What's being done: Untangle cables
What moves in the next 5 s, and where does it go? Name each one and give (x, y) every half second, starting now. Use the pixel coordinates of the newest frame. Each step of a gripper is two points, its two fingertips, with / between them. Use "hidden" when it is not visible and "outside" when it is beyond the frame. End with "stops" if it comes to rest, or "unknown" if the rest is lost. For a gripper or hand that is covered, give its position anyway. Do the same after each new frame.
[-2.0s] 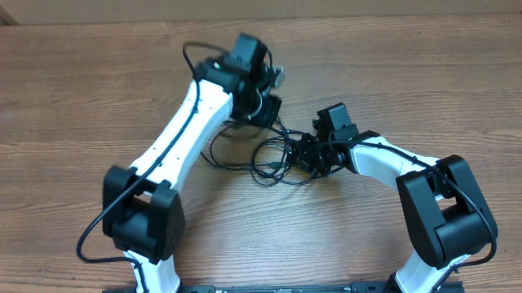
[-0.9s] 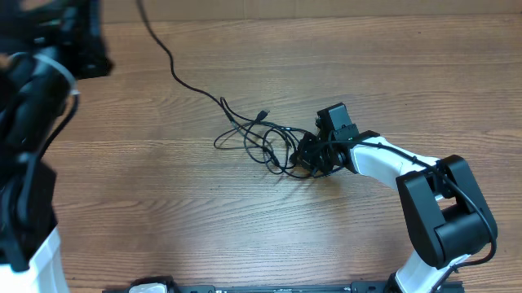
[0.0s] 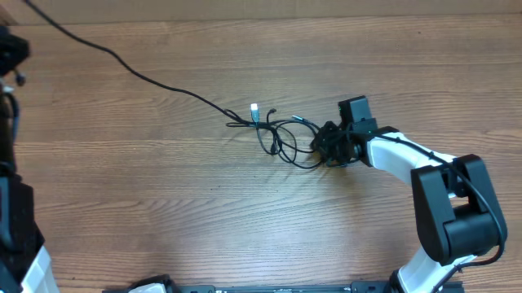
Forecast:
short black USB cable: (153, 81) (163, 72) (109, 107) (78, 114) (95, 124) (113, 140) (125, 142) (126, 141) (123, 140) (119, 140) (118, 140)
coiled black cable: (281, 138) (331, 125) (372, 124) (378, 124) (367, 122) (363, 120) (361, 118) (360, 115) stops
coiled black cable: (290, 142) (337, 130) (379, 128) (387, 128) (377, 126) (373, 125) (370, 121) (368, 119) stops
robot's left gripper: outside outside outside outside (72, 103)/(72, 103) (83, 120)/(83, 120) (97, 138)/(124, 112) (105, 136)/(127, 107) (86, 108)/(103, 94) (173, 108)/(173, 108) (174, 136)/(193, 133)
robot's right gripper: (317, 146)/(317, 146) (364, 136)/(364, 136) (423, 148)/(423, 148) (419, 148)/(419, 148) (387, 144)/(388, 147) (384, 144)/(385, 147) (383, 140)/(386, 148) (378, 122)/(393, 153) stops

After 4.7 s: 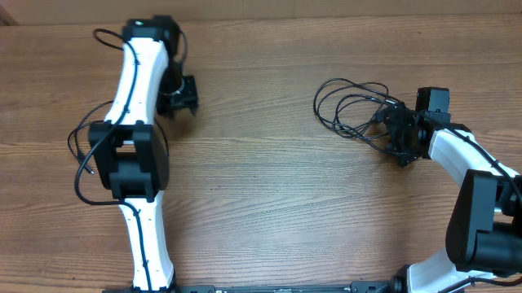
short black USB cable: (118, 140) (118, 140) (98, 142) (87, 145) (83, 147) stops
robot's left gripper: (176, 119)/(193, 114) (177, 140)/(185, 139) (145, 142)/(150, 141) (129, 153)/(132, 152) (134, 99)/(161, 84) (157, 98)/(194, 81) stops

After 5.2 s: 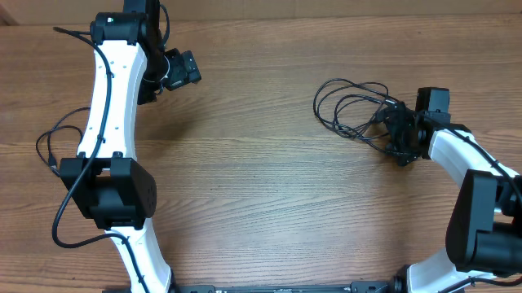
coiled black cable: (358, 114) (356, 112) (352, 120) stops
coiled black cable: (366, 117) (362, 116) (359, 126) stops
robot's right gripper: (379, 118)/(394, 149) (370, 113)/(382, 143) (361, 151)/(361, 151) (359, 131)/(367, 143) (369, 123)/(381, 136) (362, 123)/(373, 136) (359, 126)/(371, 137) (345, 134)/(353, 143) (345, 126)/(352, 135) (348, 133)/(350, 136) (349, 135)/(349, 135)

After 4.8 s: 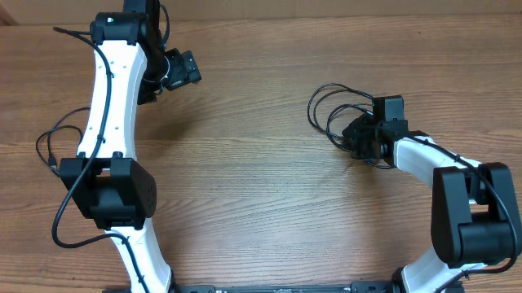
coiled black cable: (351, 121) (350, 123) (348, 125) (344, 129) (339, 131) (338, 134) (338, 134) (338, 135) (337, 137) (335, 141) (334, 144)
coiled black cable: (357, 127) (356, 128) (355, 129) (350, 133) (347, 134) (346, 136) (346, 137) (346, 137) (344, 138) (342, 142) (340, 144)
robot's left gripper: (158, 98)/(194, 81) (158, 98)/(194, 81) (158, 98)/(194, 81) (158, 98)/(194, 81) (158, 98)/(194, 81) (158, 97)/(194, 80) (175, 111)/(210, 90) (204, 106)/(239, 86) (253, 118)/(283, 103) (291, 136)/(320, 120) (292, 135)/(319, 112)
robot's right gripper: (349, 135)/(349, 135) (349, 136)/(349, 136) (343, 137)/(343, 137) (334, 138)/(334, 138) (328, 122)/(328, 122) (328, 122)/(328, 122) (328, 124)/(328, 124) (325, 123)/(325, 123) (322, 121)/(322, 121) (319, 110)/(319, 110) (320, 106)/(320, 106)

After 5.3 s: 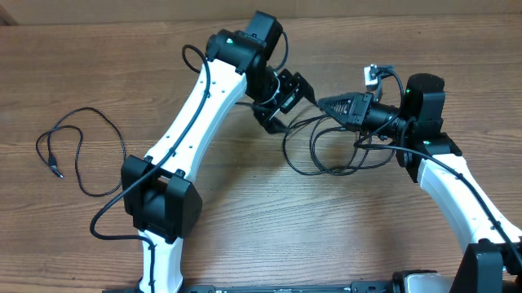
robot's left gripper: (293, 127)/(316, 102) (290, 117)/(307, 98) (272, 111)/(283, 108) (292, 131)/(309, 132) (307, 127)/(322, 130) stops
robot's right gripper: (319, 106)/(319, 106) (314, 117)/(314, 117) (342, 138)/(347, 143) (360, 144)/(371, 158) (380, 146)/(400, 178) stops

